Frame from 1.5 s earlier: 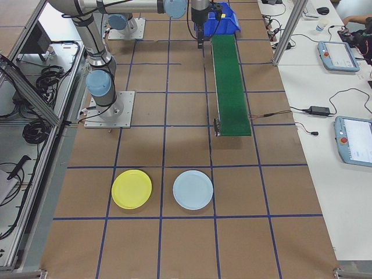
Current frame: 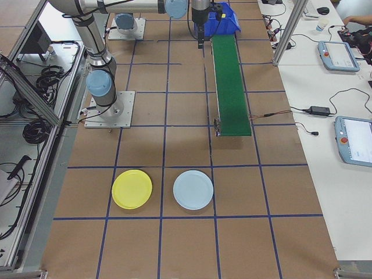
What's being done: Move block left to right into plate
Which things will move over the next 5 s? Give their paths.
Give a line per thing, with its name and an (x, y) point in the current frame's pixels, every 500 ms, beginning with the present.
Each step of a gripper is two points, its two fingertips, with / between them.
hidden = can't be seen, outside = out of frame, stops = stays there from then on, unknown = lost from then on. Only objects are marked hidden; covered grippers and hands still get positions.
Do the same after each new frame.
robot's left gripper: outside/(211, 6) (210, 11)/(210, 17) (208, 15)/(206, 21) (209, 13)/(207, 19) (210, 14)/(208, 21) (209, 19)/(208, 22) (212, 12)/(211, 15) outside (220, 6)/(219, 9) (226, 27)/(223, 31) (226, 31)/(222, 37)

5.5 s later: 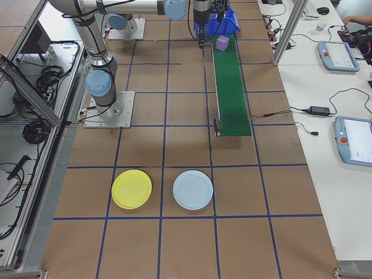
purple block: (222, 43) (223, 46) (223, 49) (224, 52) (224, 55) (225, 59) (226, 63) (226, 66) (227, 70) (227, 73) hidden
yellow block: hidden hidden hidden hidden hidden hidden (223, 10) (223, 17) (224, 28) (224, 39) (224, 43)
robot's left gripper: (227, 12)/(224, 19) (226, 3)/(223, 9) (225, 11)/(222, 18) (224, 14)/(222, 21) (223, 22)/(222, 24) (227, 11)/(226, 14) (228, 2)/(226, 5) (227, 23)/(224, 29) (228, 26)/(224, 32) (218, 6)/(215, 13) outside
robot's right gripper: (202, 36)/(202, 48) (202, 37)/(202, 49) (201, 43)/(204, 55) (206, 54)/(209, 64) (216, 70)/(218, 81) (225, 85)/(225, 99) (230, 97)/(230, 112) (225, 96)/(224, 111) stops

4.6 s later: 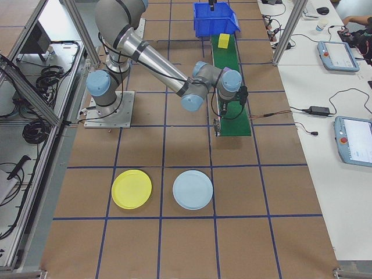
purple block: (227, 74) hidden hidden hidden (229, 94) (230, 98) (232, 102) (234, 104) (226, 124) (215, 148) (204, 171)
yellow block: (224, 41) (224, 43) (224, 46) (225, 49) (226, 53) (227, 57) (227, 60) (228, 64) (228, 68) (229, 73) (229, 77)
robot's left gripper: (215, 2)/(213, 10) outside outside stops
robot's right gripper: (224, 95)/(222, 111) (225, 95)/(223, 111) (229, 96)/(223, 111) (233, 94)/(224, 108) (235, 88)/(225, 101) (237, 89)/(226, 101) (239, 91)/(229, 103) (235, 100)/(232, 104) (234, 104)/(232, 107) (230, 127)/(229, 131) (207, 164)/(205, 170)

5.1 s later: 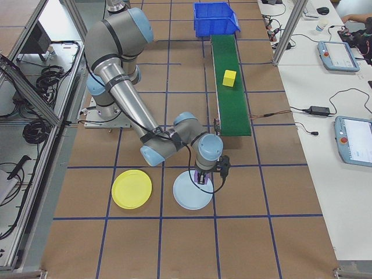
purple block: (202, 177) (200, 184) (198, 192) (197, 195) stops
yellow block: (229, 78) (230, 82) (230, 86) (231, 91) (231, 97) (231, 102) (232, 104) (233, 107) (234, 109) (220, 123) (205, 138)
robot's right gripper: (201, 171)/(200, 177) (192, 177)/(192, 197) (193, 175)/(193, 195) (205, 159)/(205, 178) (226, 125)/(224, 142) (234, 100)/(230, 115) (237, 94)/(232, 108) (236, 98)/(231, 109) (232, 105)/(230, 110) (230, 107)/(228, 112) (206, 128)/(205, 133)

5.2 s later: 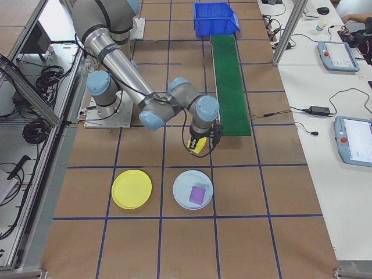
yellow block: (198, 145) (137, 182) (128, 187) (126, 189) (124, 190) stops
robot's right gripper: (185, 148)/(183, 152) (139, 177)/(136, 182) (131, 180)/(123, 192) (135, 177)/(124, 194) (135, 177)/(125, 194) (150, 166)/(142, 186) (179, 126)/(172, 145) (183, 103)/(179, 121) (190, 88)/(189, 106) (199, 51)/(202, 65) (196, 31)/(196, 44)

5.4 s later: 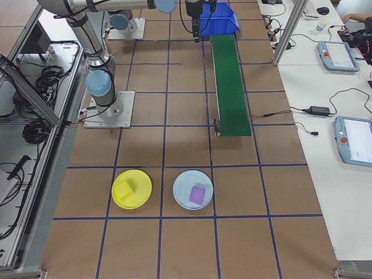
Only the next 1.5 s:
robot's right gripper: (198, 31)/(197, 42) (193, 31)/(192, 43) (189, 33)/(187, 45) (189, 34)/(188, 46)

